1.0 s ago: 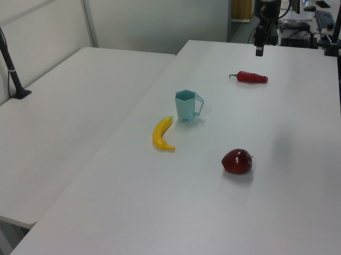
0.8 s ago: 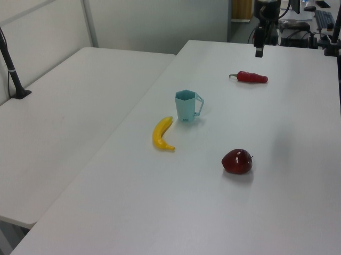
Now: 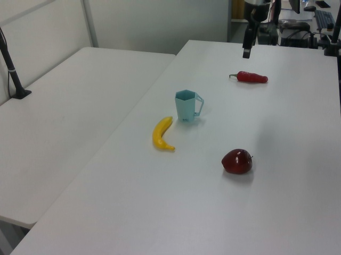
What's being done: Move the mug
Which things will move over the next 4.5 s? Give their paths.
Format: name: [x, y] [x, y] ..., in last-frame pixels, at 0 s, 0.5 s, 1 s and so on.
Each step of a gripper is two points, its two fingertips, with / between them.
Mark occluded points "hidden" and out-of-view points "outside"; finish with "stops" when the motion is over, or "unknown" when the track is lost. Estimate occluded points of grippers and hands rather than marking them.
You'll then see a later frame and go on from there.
light blue mug: [188, 106] [188, 106] [188, 106] [188, 106] [187, 106] [186, 99] [204, 85] [234, 89] [247, 102] [248, 106]
gripper: [251, 46]/[246, 57] [224, 66]/[219, 77] [210, 88]/[205, 100] [204, 100]/[200, 109] [201, 106]/[199, 109] [199, 103]/[198, 106] [216, 83]/[213, 86] [256, 89]/[254, 93] [262, 102]/[260, 105] [266, 99]/[260, 110]

